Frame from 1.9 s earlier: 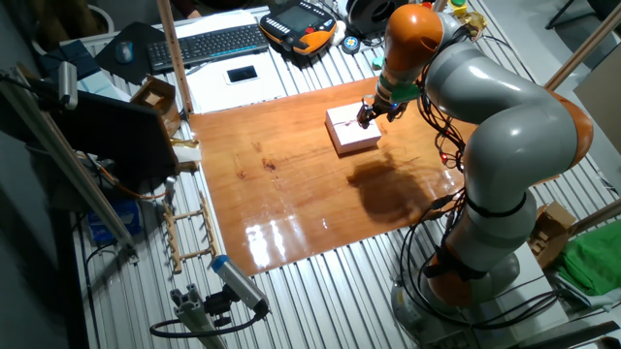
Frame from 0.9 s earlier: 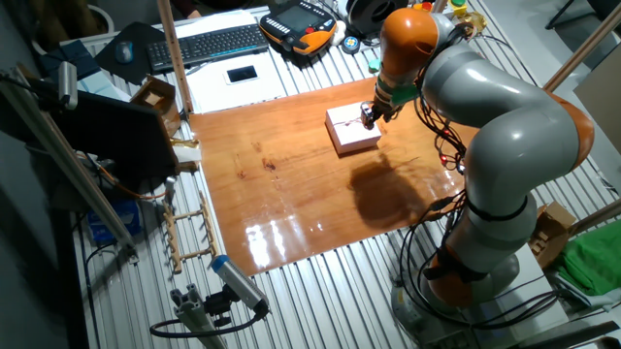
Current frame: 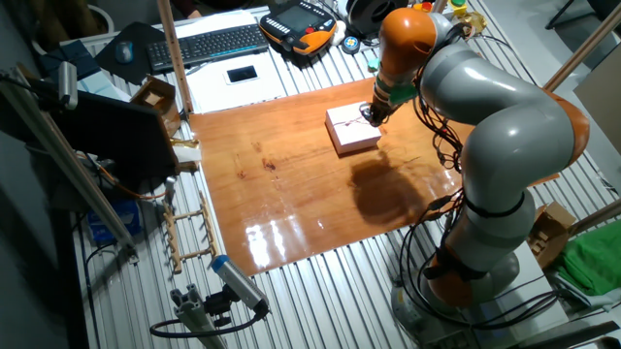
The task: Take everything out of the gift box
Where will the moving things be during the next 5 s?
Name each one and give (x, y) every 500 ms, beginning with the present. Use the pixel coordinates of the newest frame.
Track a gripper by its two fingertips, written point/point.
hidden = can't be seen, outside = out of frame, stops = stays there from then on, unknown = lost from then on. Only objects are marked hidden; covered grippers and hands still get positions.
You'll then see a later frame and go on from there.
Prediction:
robot gripper: (373, 124)/(376, 118) (368, 123)/(373, 119) (363, 123)/(369, 120) (358, 122)/(365, 121) stops

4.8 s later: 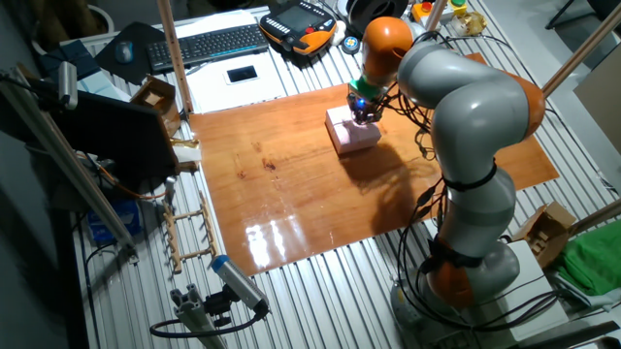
pink gift box lid: (353, 125) (353, 125) (353, 125) (353, 125) (353, 125) (353, 125) (353, 125) (353, 124) (356, 124) (362, 125) (367, 126)
robot gripper: (357, 121)/(367, 124) (355, 120)/(364, 124) (352, 118)/(360, 124) (350, 119)/(358, 125) (349, 119)/(356, 126) (349, 120)/(356, 126) (350, 121)/(354, 125) (352, 120)/(354, 123) (355, 119)/(357, 122) (361, 118)/(363, 121) (367, 119)/(369, 122)

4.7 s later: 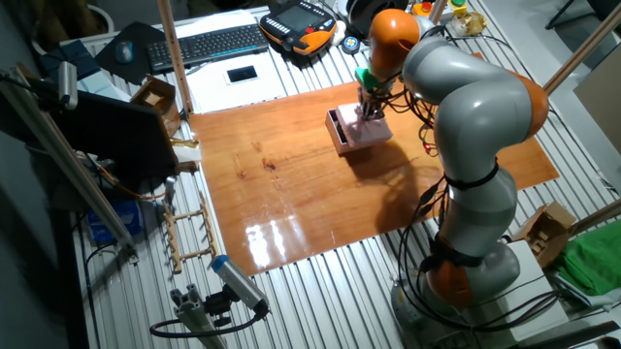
pink gift box lid: (364, 125) (369, 127) (370, 127) (370, 127) (382, 123) (392, 120) (399, 121) (402, 123) (399, 124) stops
robot gripper: (363, 118)/(365, 121) (370, 119)/(372, 122) (371, 119)/(373, 122) (371, 119)/(373, 122) (383, 115)/(384, 118) (393, 113)/(395, 116) (399, 115)/(401, 118) (402, 117)/(404, 120) (399, 118)/(401, 121) (396, 119)/(398, 122) (393, 117)/(398, 123)

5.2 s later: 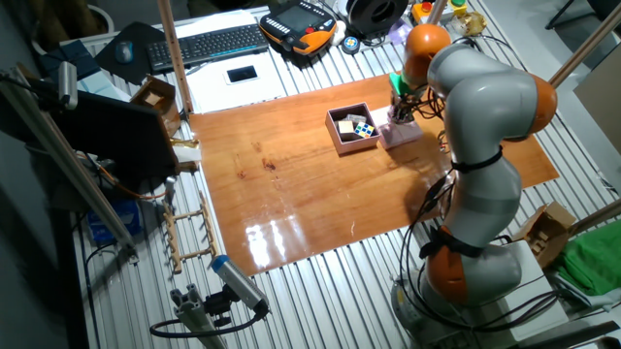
robot gripper: (392, 116)/(399, 124) (393, 109)/(399, 122) (381, 105)/(387, 119) (364, 114)/(368, 132) (360, 116)/(364, 133) (359, 116)/(364, 134) (358, 117)/(363, 135) (358, 117)/(363, 134) (353, 119)/(357, 135) (348, 120)/(352, 137) (345, 121)/(349, 138)

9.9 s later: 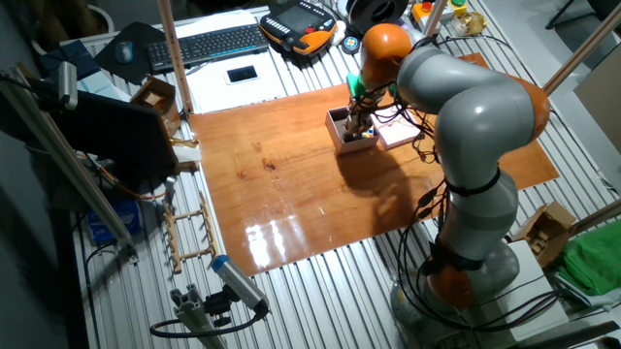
small wooden block: (353, 124) (359, 124) (358, 124) (355, 125) (341, 123) (329, 130) (322, 136) (314, 143) (310, 146) stops
robot gripper: (352, 120)/(355, 130) (358, 120)/(361, 130) (357, 120)/(360, 131) (354, 121)/(357, 131) (340, 119)/(343, 130) (328, 126)/(331, 136) (321, 132)/(324, 142) (313, 138)/(316, 148) (309, 142)/(311, 152) stops

